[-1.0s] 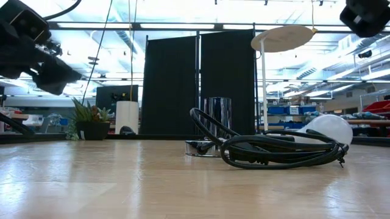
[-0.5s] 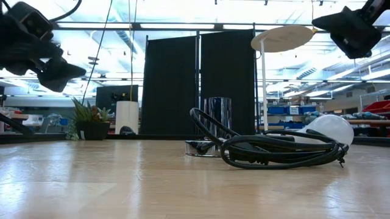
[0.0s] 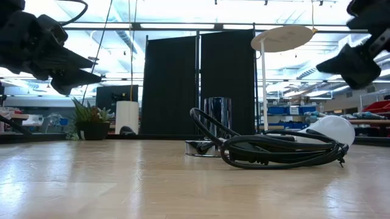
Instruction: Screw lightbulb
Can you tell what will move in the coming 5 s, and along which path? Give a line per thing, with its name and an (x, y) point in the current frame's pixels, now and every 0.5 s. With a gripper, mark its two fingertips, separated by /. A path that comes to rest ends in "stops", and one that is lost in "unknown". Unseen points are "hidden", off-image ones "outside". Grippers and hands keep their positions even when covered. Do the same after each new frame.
robot's left gripper: (100, 84)/(92, 70) (102, 80)/(95, 65) (102, 80)/(95, 65) (102, 80)/(95, 65) (102, 80)/(95, 65) (102, 79)/(95, 65) (102, 79)/(95, 65) (102, 79)/(95, 64) (102, 79)/(95, 64) (102, 79)/(95, 64) (104, 68)/(98, 51)
robot's right gripper: (345, 27)/(315, 67) (351, 62)/(321, 90) (358, 94)/(328, 112) (359, 47)/(323, 74) outside/(315, 28) outside/(310, 26) (338, 27)/(308, 47) (337, 37)/(308, 54) stops

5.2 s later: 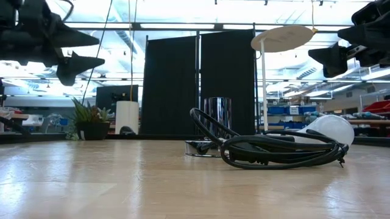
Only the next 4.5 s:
robot's left gripper: (104, 65)/(99, 46) (94, 52)/(70, 35) stops

